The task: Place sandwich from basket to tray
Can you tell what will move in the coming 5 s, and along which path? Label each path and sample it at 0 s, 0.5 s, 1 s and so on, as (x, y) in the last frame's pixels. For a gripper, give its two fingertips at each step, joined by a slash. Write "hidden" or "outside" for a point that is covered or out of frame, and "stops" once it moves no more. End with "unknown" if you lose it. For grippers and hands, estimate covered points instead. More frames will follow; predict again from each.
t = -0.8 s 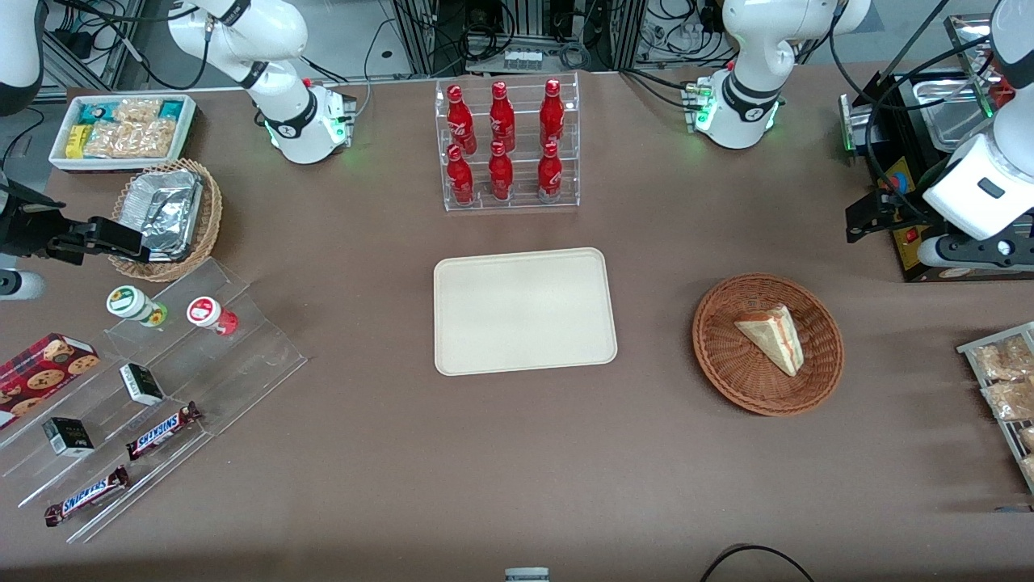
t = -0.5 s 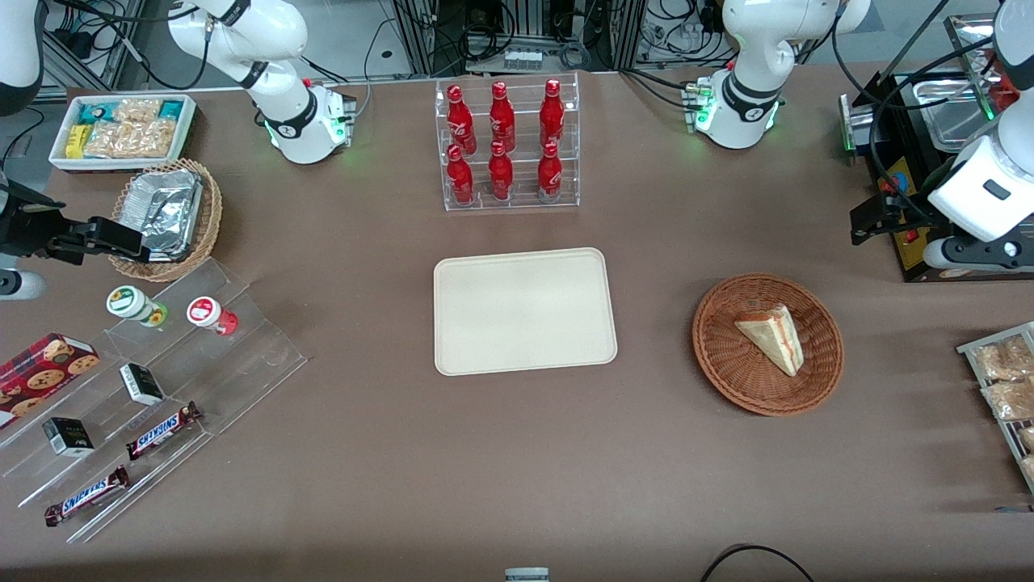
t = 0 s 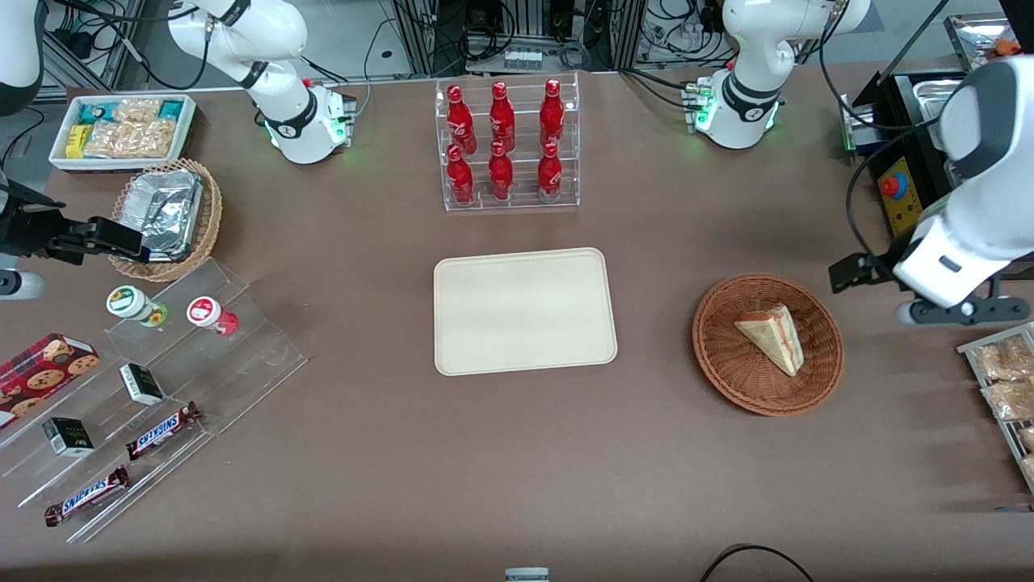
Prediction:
triangular sandwich: (774, 338) (774, 338) (774, 338) (774, 338) (775, 338) (785, 346) (757, 349) (637, 349) (582, 349) (550, 339) (527, 328)
gripper: (836, 288)/(897, 285) (793, 323)/(838, 305) (767, 323)/(805, 300) (757, 331)/(793, 308) (755, 332)/(782, 316) (778, 332)/(788, 326) (751, 326)/(759, 323) (622, 320)/(630, 319) (570, 326)/(577, 325) (534, 319)/(542, 319) (524, 308)/(531, 308)

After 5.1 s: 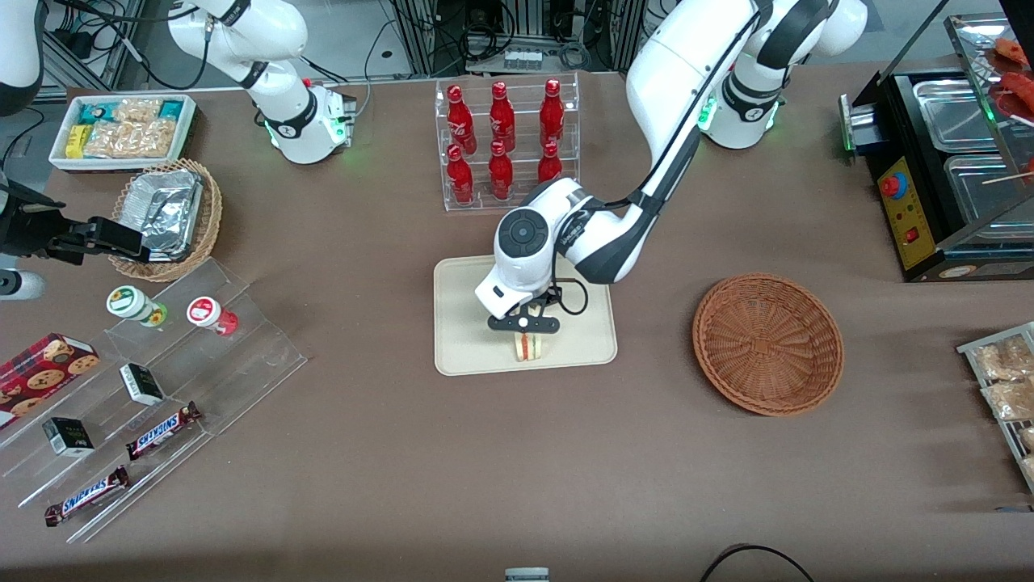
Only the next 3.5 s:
gripper: (524, 307)/(530, 307) (515, 305)/(538, 306) (513, 300)/(559, 299) (603, 298)/(656, 286) (716, 266)/(776, 254) (780, 255)/(842, 247) (825, 252)/(889, 249) (825, 255)/(887, 254)

